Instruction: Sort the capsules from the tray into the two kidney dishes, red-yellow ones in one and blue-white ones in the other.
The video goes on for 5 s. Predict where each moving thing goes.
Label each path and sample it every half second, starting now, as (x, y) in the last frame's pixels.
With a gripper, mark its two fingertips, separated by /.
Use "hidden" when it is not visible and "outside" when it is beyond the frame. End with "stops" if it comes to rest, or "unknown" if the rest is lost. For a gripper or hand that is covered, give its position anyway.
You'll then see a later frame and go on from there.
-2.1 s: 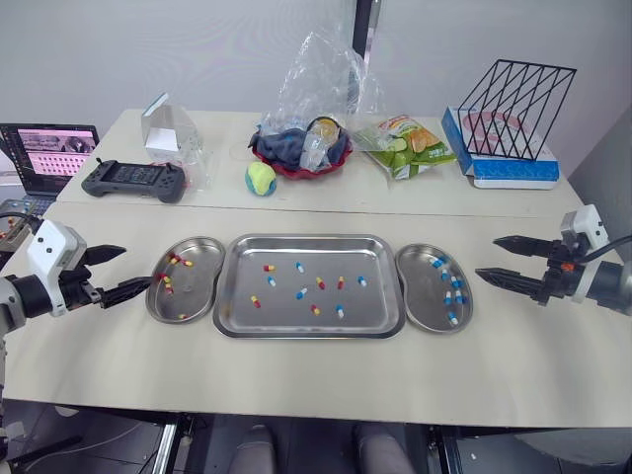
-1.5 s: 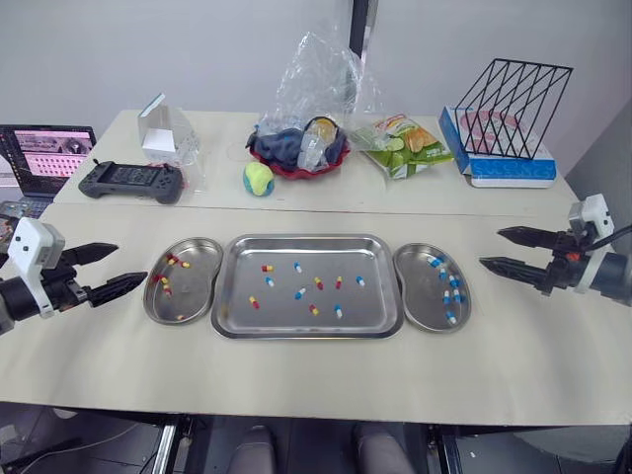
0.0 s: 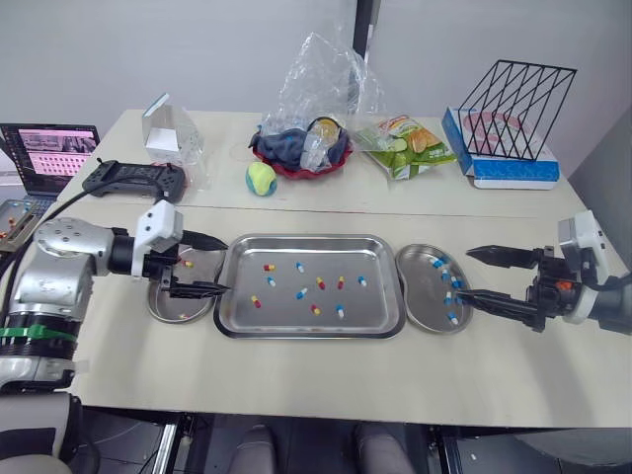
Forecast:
red-yellow capsule: (256, 301) (258, 301) (259, 300) (261, 299) (265, 293) (269, 287) (258, 275) (204, 264) (198, 273) (210, 257) (214, 249)
left gripper: (229, 248)/(231, 288) (243, 263)/(242, 295) (257, 278)/(253, 302) (268, 290)/(262, 307) (270, 286)/(265, 299) (272, 282)/(268, 291) (258, 272)/(255, 278) (203, 259)/(201, 267) (178, 255)/(184, 274) (132, 237)/(153, 268) (56, 258)/(91, 278)
right gripper: (465, 253)/(455, 293) (472, 256)/(457, 296) (478, 259)/(459, 299) (483, 261)/(460, 300) (480, 258)/(457, 297) (477, 255)/(453, 293) (470, 251)/(448, 289) (454, 247)/(435, 284) (452, 246)/(435, 282) (471, 243)/(453, 275) (501, 240)/(479, 263)

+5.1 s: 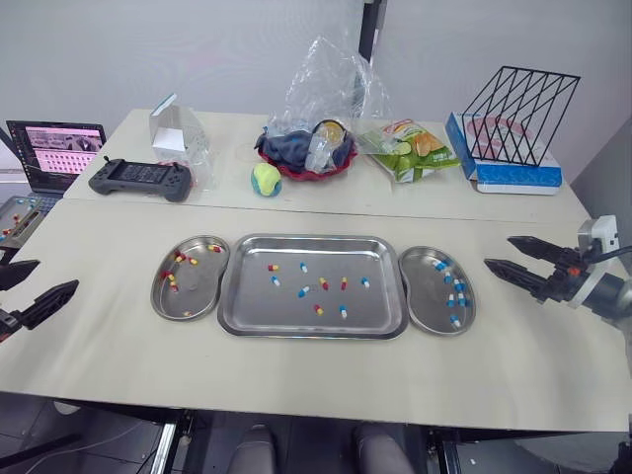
red-yellow capsule: (214, 248) (214, 248) (211, 249) (196, 252) (183, 256) (177, 257) (172, 258) (169, 260) (169, 260) (171, 259) (178, 257)
blue-white capsule: (275, 281) (275, 281) (272, 282) (261, 283) (249, 286) (245, 287) (242, 287) (239, 289) (232, 286) (248, 269) (353, 222)
red-yellow capsule: (274, 268) (273, 268) (270, 268) (258, 270) (246, 271) (243, 272) hidden hidden hidden hidden (243, 273)
blue-white capsule: (303, 268) (303, 268) (301, 268) (288, 268) (278, 270) (275, 270) hidden hidden hidden hidden (275, 270)
blue-white capsule: (303, 291) (303, 291) (301, 291) (289, 292) (280, 296) (276, 296) hidden hidden hidden (269, 298) (276, 295)
red-yellow capsule: (318, 309) (318, 309) (316, 309) (305, 310) (297, 313) (292, 312) (289, 312) (287, 314) (286, 314) (288, 313) (292, 312)
left gripper: (41, 262)/(79, 280) (47, 264)/(84, 285) (70, 258)/(102, 284) (116, 266)/(136, 299) (116, 268)/(139, 300) (113, 281)/(139, 313) (116, 297)/(140, 332) (113, 298)/(136, 334) (112, 298)/(134, 333) (107, 295)/(131, 329) (92, 283)/(120, 313)
right gripper: (507, 239)/(484, 261) (503, 234)/(480, 254) (492, 233)/(467, 252) (431, 241)/(415, 270) (333, 241)/(314, 277) (254, 256)/(237, 286) (227, 279)/(223, 295) (230, 282)/(231, 294) (228, 282)/(229, 290) (246, 266)/(247, 272) (353, 218)/(351, 227)

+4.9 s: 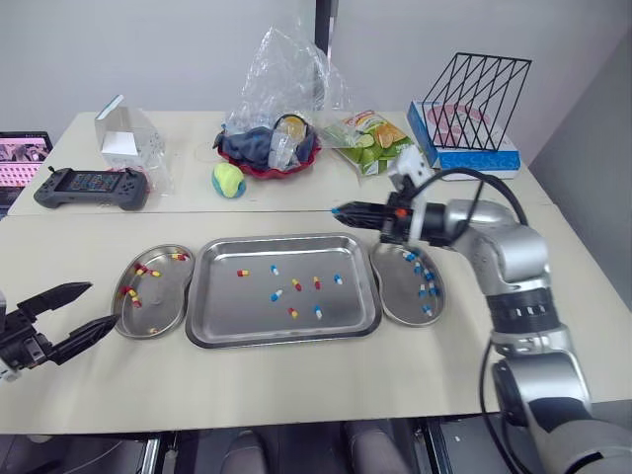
red-yellow capsule: (179, 257) (179, 256) (187, 254) (192, 254) (192, 254) (197, 252) (203, 251) (210, 249) hidden hidden hidden
blue-white capsule: (336, 211) (402, 259) (397, 278) (401, 279) (400, 280) (403, 281) (408, 283) (413, 285) (417, 286) stops
red-yellow capsule: (243, 273) (243, 272) (250, 271) (254, 271) (254, 271) (257, 270) (263, 270) (268, 269) (272, 268) stops
blue-white capsule: (275, 270) (276, 269) (280, 269) (284, 270) (285, 270) (288, 270) (294, 270) (299, 270) (303, 269) (306, 268) (320, 264)
blue-white capsule: (276, 295) (277, 295) (282, 294) (286, 294) (286, 294) (289, 294) (294, 294) (298, 294) stops
red-yellow capsule: (292, 312) (293, 312) (299, 311) (302, 312) (302, 312) (304, 312) (309, 312) (314, 312) stops
left gripper: (93, 284)/(120, 315) (91, 277)/(119, 306) (79, 272)/(112, 297) (24, 267)/(68, 282) (24, 268)/(69, 282) (50, 260)/(91, 275) (145, 249)/(172, 273) (239, 238)/(252, 271) (268, 251)/(273, 278) (273, 253)/(277, 280) (277, 263)/(278, 274)
right gripper: (336, 207)/(334, 216) (406, 251)/(402, 262) (438, 244)/(421, 267) (522, 228)/(492, 243) (528, 234)/(496, 251) (514, 227)/(484, 250) (498, 244)/(473, 273) (481, 260)/(461, 296) (491, 263)/(467, 296) (496, 262)/(470, 294) (489, 265)/(463, 296)

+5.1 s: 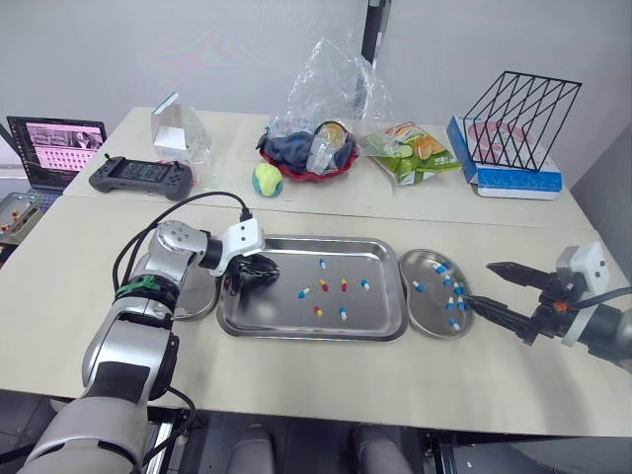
red-yellow capsule: (275, 269) (199, 238) (202, 251) (204, 264) (205, 268) (206, 268) (204, 269) (205, 269) (196, 272) stops
blue-white capsule: (323, 264) (341, 262) (354, 263) (367, 265) (373, 266) (374, 266) (372, 266) (374, 265) (366, 264) hidden hidden
left gripper: (278, 266)/(278, 273) (202, 234)/(200, 240) (142, 233)/(158, 242) (82, 232)/(115, 245) (46, 254)/(88, 266) (38, 273)/(81, 284) (46, 266)/(87, 280) (103, 263)/(131, 286) (129, 262)/(155, 290) (104, 286)/(135, 315) (101, 295)/(134, 323)
right gripper: (487, 266)/(461, 296) (467, 255)/(446, 285) (479, 250)/(457, 279) (491, 245)/(469, 272) (503, 242)/(477, 266) (509, 239)/(480, 261) (504, 233)/(476, 257) (473, 234)/(452, 263) (387, 228)/(382, 272) (314, 245)/(312, 285) (285, 266)/(283, 294)

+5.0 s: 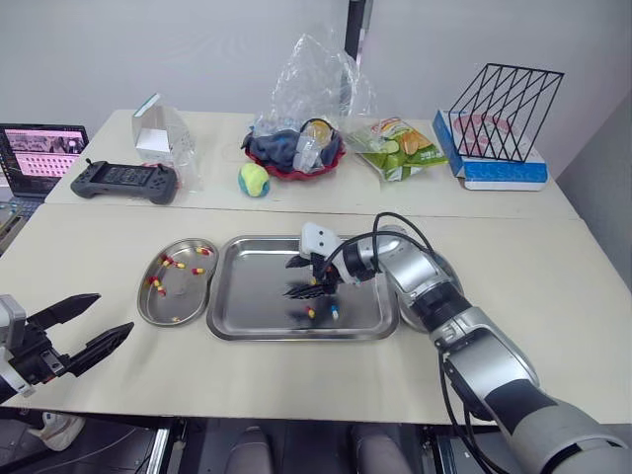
blue-white capsule: (294, 293) (293, 294) (301, 291) (346, 274) (391, 257) (411, 255) (414, 263) (417, 271) (418, 273) (420, 273) (426, 275)
left gripper: (101, 295)/(134, 323) (96, 291)/(132, 320) (95, 287)/(131, 316) (104, 282)/(138, 310) (114, 278)/(146, 304) (108, 274)/(141, 299) (91, 272)/(128, 293) (74, 270)/(115, 287) (75, 266)/(115, 283) (108, 254)/(141, 276) (202, 241)/(219, 275)
right gripper: (285, 266)/(283, 294) (286, 276)/(286, 298) (297, 281)/(296, 297) (343, 266)/(342, 278) (388, 251)/(388, 259) (433, 240)/(425, 249) (477, 232)/(458, 244) (521, 224)/(490, 240) (526, 222)/(493, 240) (508, 228)/(481, 246) (482, 248)/(464, 272)

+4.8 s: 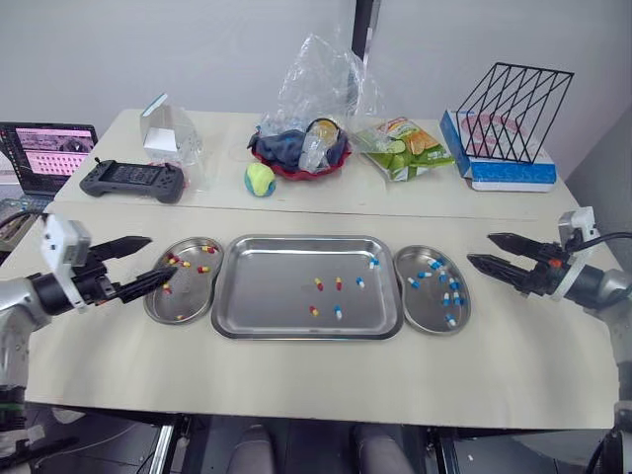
red-yellow capsule: (314, 311) (318, 310) (317, 310) (318, 310) (319, 308) (303, 286) (230, 237) (216, 268) (207, 286) stops
left gripper: (152, 240)/(178, 269) (276, 243)/(280, 284) (312, 274)/(307, 309) (322, 293)/(317, 316) (323, 298)/(319, 316) (305, 282)/(303, 290) (230, 231)/(230, 240) (205, 247)/(213, 263) (173, 256)/(190, 276) (133, 255)/(157, 274) (92, 255)/(125, 272)
right gripper: (487, 236)/(467, 256) (476, 267)/(458, 296) (476, 276)/(457, 308) (481, 280)/(458, 312) (487, 279)/(462, 310) (488, 273)/(462, 305) (470, 266)/(449, 297) (462, 260)/(442, 292) (461, 255)/(442, 286) (475, 250)/(453, 279) (488, 245)/(464, 272)

